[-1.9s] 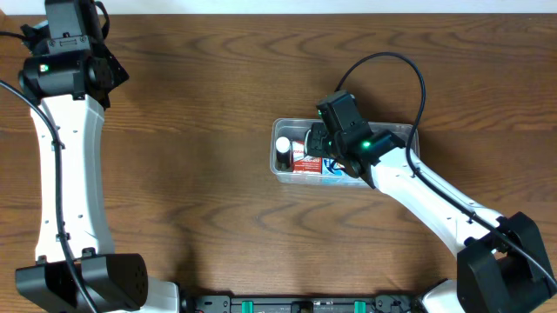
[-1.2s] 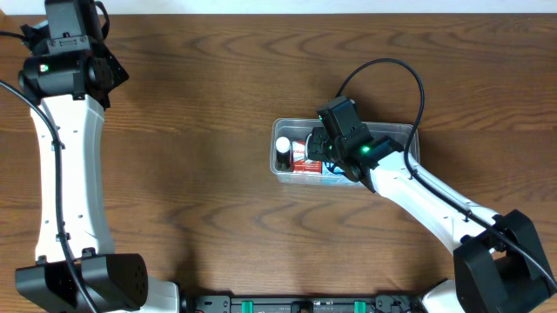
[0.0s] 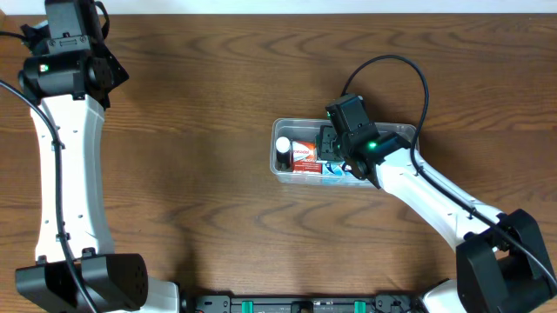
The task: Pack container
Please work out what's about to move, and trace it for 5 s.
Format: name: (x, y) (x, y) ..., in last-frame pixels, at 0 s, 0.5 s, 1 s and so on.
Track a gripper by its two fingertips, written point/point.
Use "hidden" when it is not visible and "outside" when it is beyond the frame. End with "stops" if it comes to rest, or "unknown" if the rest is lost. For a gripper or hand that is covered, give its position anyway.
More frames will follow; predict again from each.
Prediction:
robot's right gripper: (321, 138)/(341, 140) (382, 122)/(407, 128) (477, 152)/(518, 159) (513, 224)/outside (516, 262)/outside (430, 204)/(479, 198) (377, 195)/(417, 185) (364, 197)/(402, 181) (365, 193)/(404, 174) stops

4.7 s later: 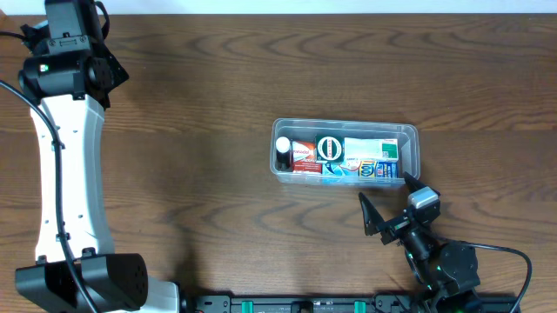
robot's left gripper: (51, 100)/(97, 72) (51, 100)/(97, 72) (51, 100)/(97, 72) (51, 100)/(97, 72) (51, 100)/(97, 72) (51, 100)/(97, 72) (51, 100)/(97, 72) (41, 112)/(89, 80) (54, 213)/(101, 174) (91, 201)/(122, 168) (112, 192)/(145, 168)
robot's right gripper: (362, 194)/(402, 176) (364, 193)/(402, 177) (364, 192)/(402, 177) (375, 185)/(416, 176) (402, 175)/(444, 176) (416, 172)/(459, 178) stops

